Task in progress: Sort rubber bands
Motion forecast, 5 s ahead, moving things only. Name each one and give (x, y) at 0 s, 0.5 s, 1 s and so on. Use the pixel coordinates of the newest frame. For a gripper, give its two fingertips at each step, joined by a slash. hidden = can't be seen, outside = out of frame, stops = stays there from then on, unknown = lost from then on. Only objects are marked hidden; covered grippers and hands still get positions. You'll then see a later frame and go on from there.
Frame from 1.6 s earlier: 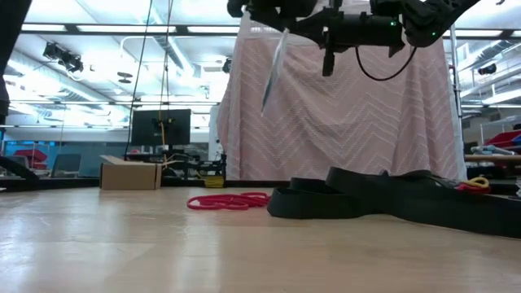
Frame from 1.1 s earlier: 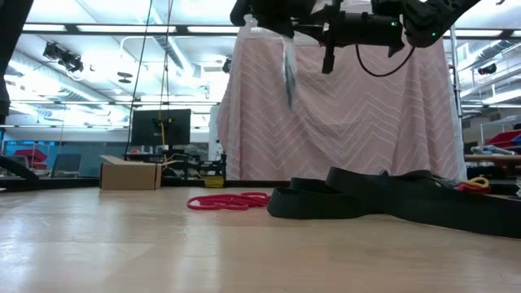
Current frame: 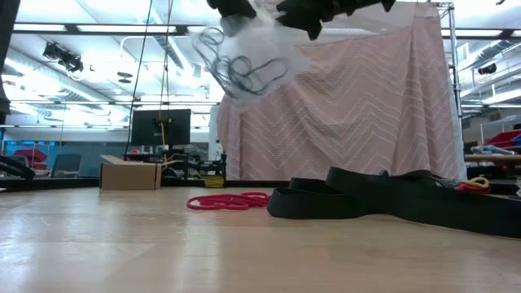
clear zip bag with green rubber bands: (249, 54) (260, 55) (270, 56) (270, 56) (271, 55) (253, 48) (246, 48) (248, 53) (249, 55) (247, 47) (232, 46)
robot's left gripper: (254, 16)/(254, 16) (255, 10)/(255, 10) (266, 14)/(266, 14) (268, 13)/(268, 13) (268, 13)/(268, 13) (268, 3)/(268, 2) (265, 10)/(265, 10) (259, 15)/(255, 5) (269, 9)/outside outside (255, 2)/(255, 2)
robot's right gripper: (276, 8)/(274, 19) outside/(267, 3) outside/(268, 5) (270, 2)/(270, 3) outside/(268, 1) (270, 6)/(270, 6) (269, 7)/(269, 7) (270, 7)/(270, 7) (271, 7)/(271, 7) (258, 22)/(258, 22) (265, 9)/(265, 10)

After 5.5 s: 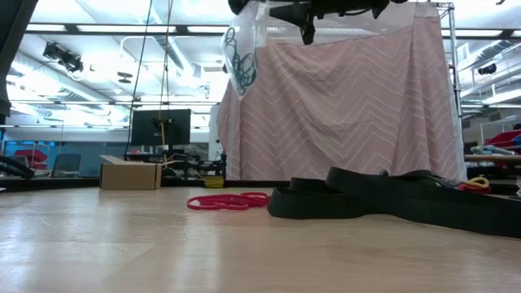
clear zip bag with green rubber bands: (245, 48) (248, 50) (248, 35) (252, 24) (284, 81) (342, 121) (401, 160) (436, 184) stops
robot's left gripper: outside outside outside outside outside outside (239, 11)/outside (252, 17)/(255, 5) (277, 7)/outside (235, 34)/(235, 22) (123, 85)/(115, 66)
robot's right gripper: outside/(267, 10) (268, 6)/(268, 7) (269, 11)/(269, 12) (270, 16)/(270, 17) (284, 55)/(284, 55) (360, 133)/(360, 133) (419, 157)/(419, 157) (399, 128)/(410, 133) (344, 73)/(349, 86) (317, 61)/(320, 71) (346, 42)/(343, 59)

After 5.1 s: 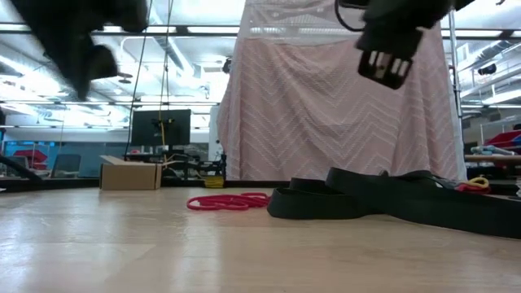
robot's left gripper: (84, 104)/(71, 88) (6, 171)/outside outside outside (112, 34)/(112, 34) outside outside outside outside (0, 202)/outside outside
robot's right gripper: (369, 34)/(363, 54) (415, 17)/(404, 41) (411, 21)/(400, 45) (402, 20)/(392, 43) outside outside outside outside/(336, 1) outside/(339, 13) (337, 3)/(332, 21) (336, 7)/(331, 24)

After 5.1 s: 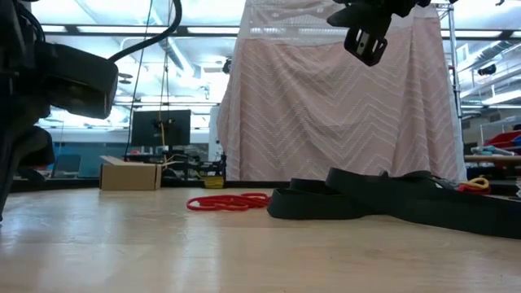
empty clear zip bag: hidden (34, 187) (195, 106) (237, 67) (243, 53) (238, 51) (242, 47) (265, 46) (278, 39) (281, 8) hidden
robot's left gripper: outside (88, 139)/(88, 139) (239, 36)/(239, 36) outside outside outside outside outside outside outside outside
robot's right gripper: (337, 8)/(332, 25) (328, 6)/(324, 22) outside outside/(282, 3) outside outside outside/(280, 11) outside/(284, 2) outside outside outside

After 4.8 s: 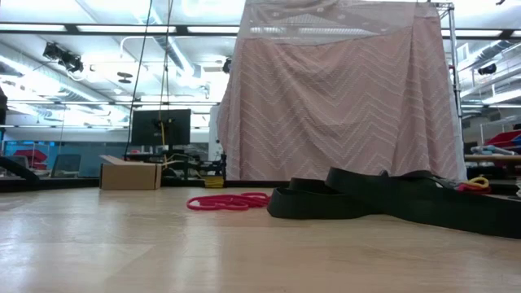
empty clear zip bag: hidden hidden hidden hidden (271, 53) (276, 52) (285, 51) (293, 50) (248, 35) (221, 24) (231, 41)
robot's left gripper: outside outside outside outside (227, 0)/(227, 0) (247, 1)/(247, 1) (259, 3)/(259, 3) (257, 2)/(257, 2) outside outside (227, 17)/(227, 17)
robot's right gripper: outside outside outside outside outside outside/(259, 1) outside/(261, 1) (263, 1)/(263, 2) (264, 2)/(264, 3) (263, 4)/(263, 6) (254, 37)/(253, 38)

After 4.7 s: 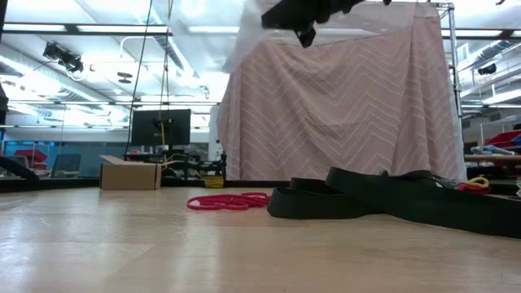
empty clear zip bag: (218, 26) (240, 50) (233, 49) (241, 65) (227, 72) (226, 67) (234, 81) (260, 108) (276, 109) (273, 103) (263, 105)
robot's left gripper: outside (241, 24)/(241, 24) (263, 32)/(263, 32) (248, 45)/(246, 42) (242, 34)/(239, 26) (244, 24)/(242, 17) (221, 32)/(217, 19) (234, 76)/(230, 61) (262, 84)/(262, 84) (238, 57)/(238, 57) (218, 68)/(214, 60)
robot's right gripper: (263, 27)/(263, 28) (252, 32)/(252, 33) (255, 39)/(255, 40) (265, 52)/(265, 53) (273, 61)/(272, 62) (271, 50)/(271, 51) (286, 56)/(285, 57) (322, 94)/(322, 95) (298, 73)/(297, 74) (304, 80)/(304, 81) (303, 78)/(303, 79)

